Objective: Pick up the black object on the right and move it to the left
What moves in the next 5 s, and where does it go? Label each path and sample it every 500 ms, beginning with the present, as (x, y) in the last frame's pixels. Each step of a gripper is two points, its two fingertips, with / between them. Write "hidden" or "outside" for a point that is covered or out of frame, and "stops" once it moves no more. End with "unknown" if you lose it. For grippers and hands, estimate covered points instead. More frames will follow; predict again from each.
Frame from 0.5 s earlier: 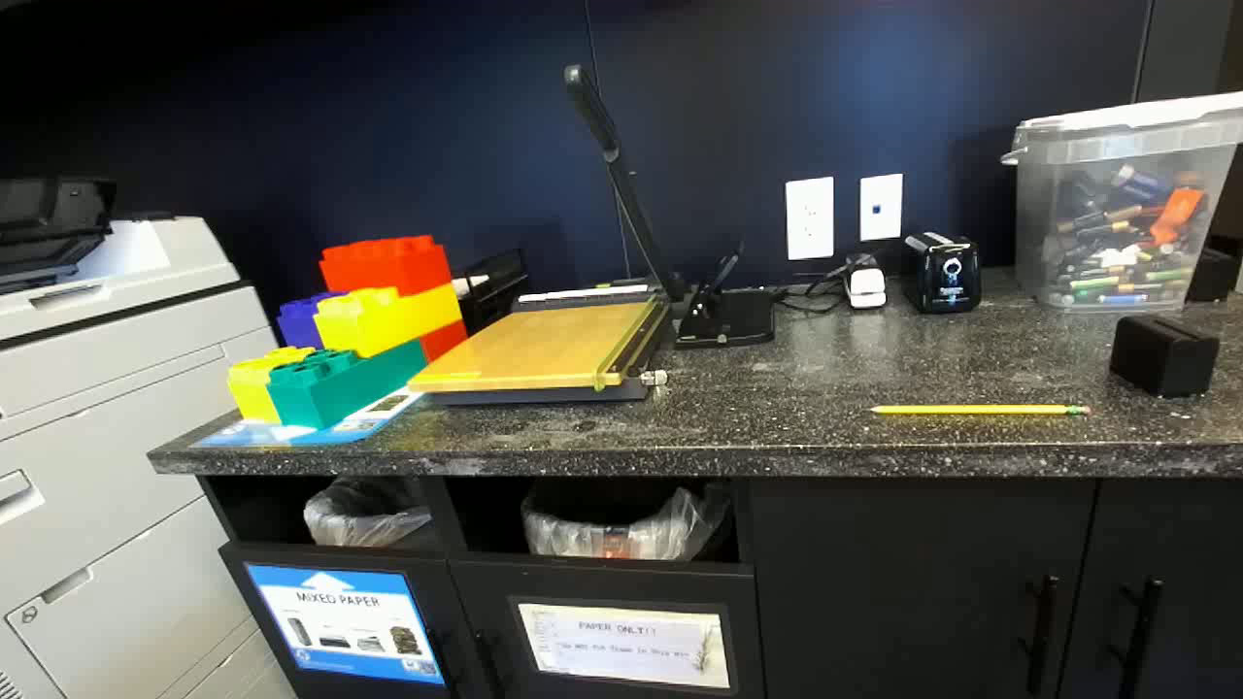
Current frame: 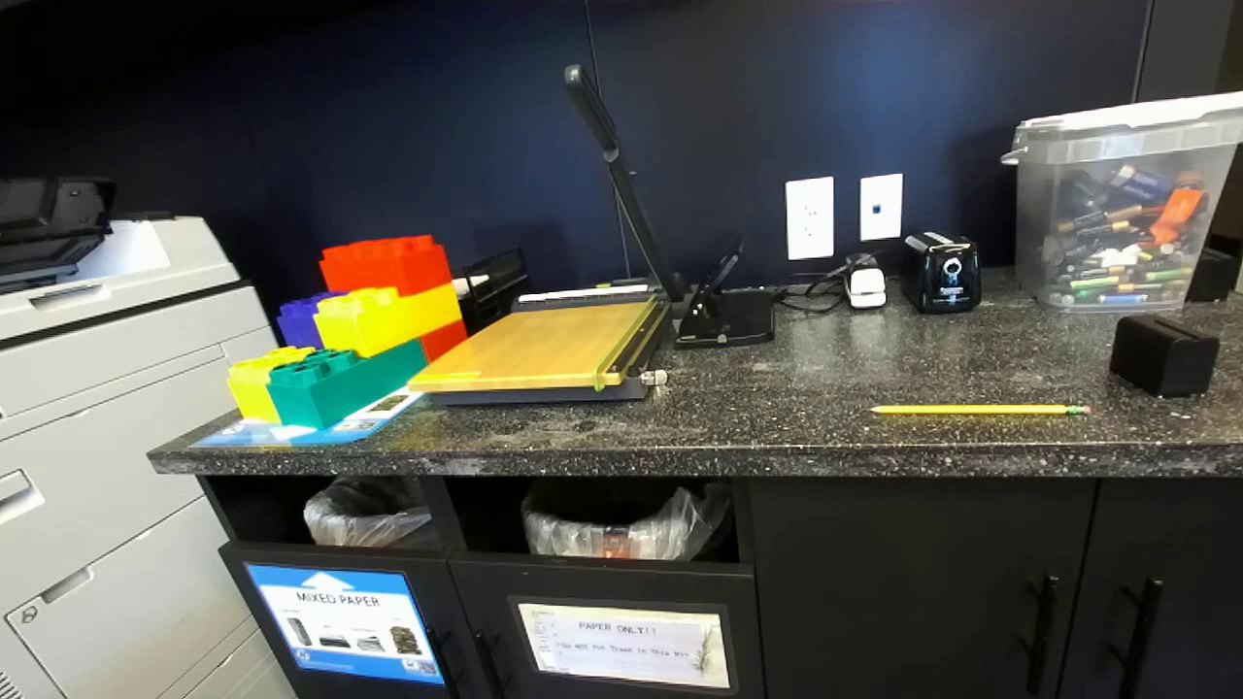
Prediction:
black rectangular battery pack: (1163, 355) (1163, 355) (1163, 355) (1163, 355) (1163, 355) (1163, 355) (1163, 355) (1163, 355) (1164, 355) (1102, 343) (912, 306)
gripper: outside outside outside outside outside/(1194, 32) outside/(1202, 200) outside/(1176, 311) outside/(1144, 349) (1214, 368)/(1147, 371) (1193, 349)/(1132, 355) (973, 261)/(924, 263)

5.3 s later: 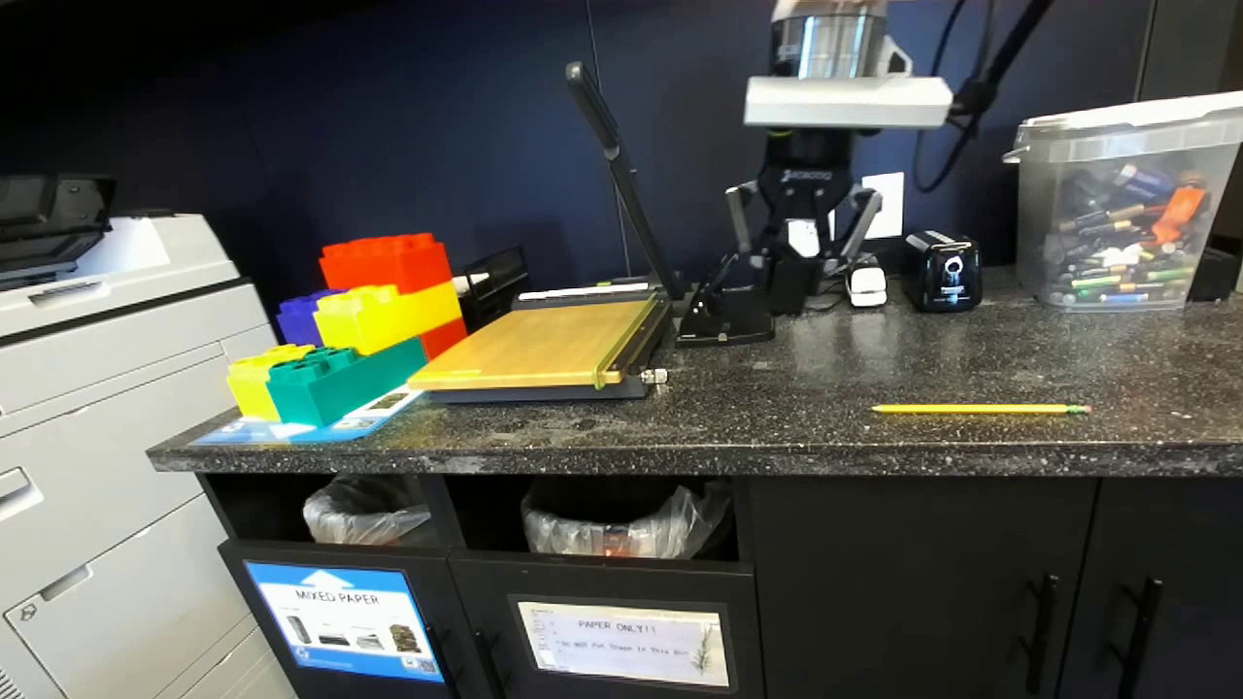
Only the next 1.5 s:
black rectangular battery pack: (785, 282) (733, 349) (755, 373) (787, 382)
gripper: (811, 289)/(766, 287) (732, 375)/(689, 371) (782, 393)/(740, 388) (774, 368)/(711, 362)

